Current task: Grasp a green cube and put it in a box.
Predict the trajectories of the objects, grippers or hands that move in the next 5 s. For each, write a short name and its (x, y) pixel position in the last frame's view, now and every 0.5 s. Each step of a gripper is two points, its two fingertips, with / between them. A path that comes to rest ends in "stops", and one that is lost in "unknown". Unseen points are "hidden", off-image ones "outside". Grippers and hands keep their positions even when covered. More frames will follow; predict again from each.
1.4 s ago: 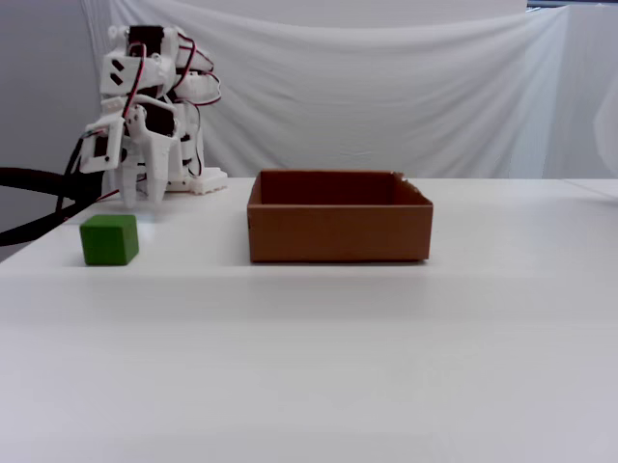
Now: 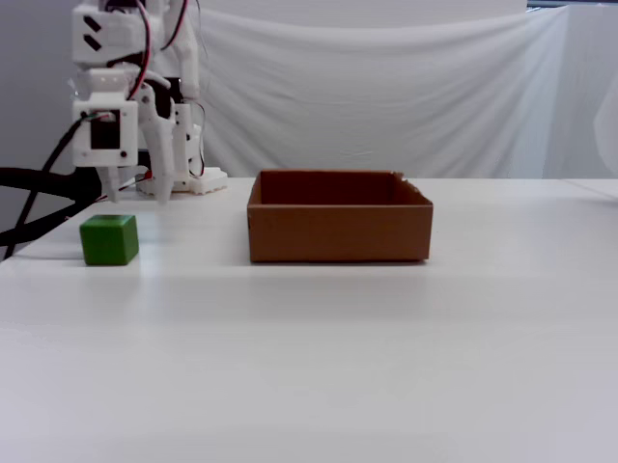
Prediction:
green cube: (109, 239) (109, 239) (109, 239) (109, 239) (109, 239) (109, 239) (107, 238) (104, 233) (128, 214) (188, 170) (265, 144)
white robot gripper: (115, 202)/(163, 204) (103, 210)/(158, 212) (91, 218)/(152, 221) (83, 226)/(147, 230) (87, 231)/(146, 234) (88, 233)/(142, 237) (86, 231)/(137, 235) (83, 225)/(134, 230) (107, 207)/(157, 211) (164, 166)/(215, 166) (243, 142)/(288, 139)

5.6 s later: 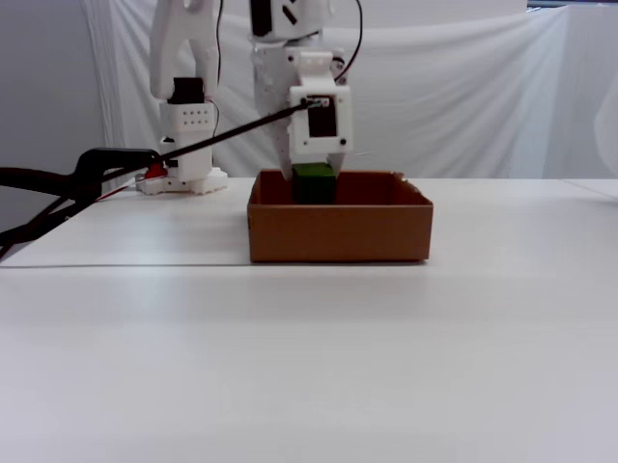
green cube: (314, 184) (330, 202) (336, 212) (337, 214) (334, 215) stops
white robot gripper: (288, 179)/(335, 177) (305, 194)/(349, 193) (311, 204)/(355, 203) (300, 205)/(345, 203) (243, 196)/(281, 196) (185, 187)/(217, 189) (138, 181)/(163, 184) (130, 189)/(154, 186) (126, 194)/(150, 188) (128, 194)/(152, 189) (130, 195)/(155, 189)

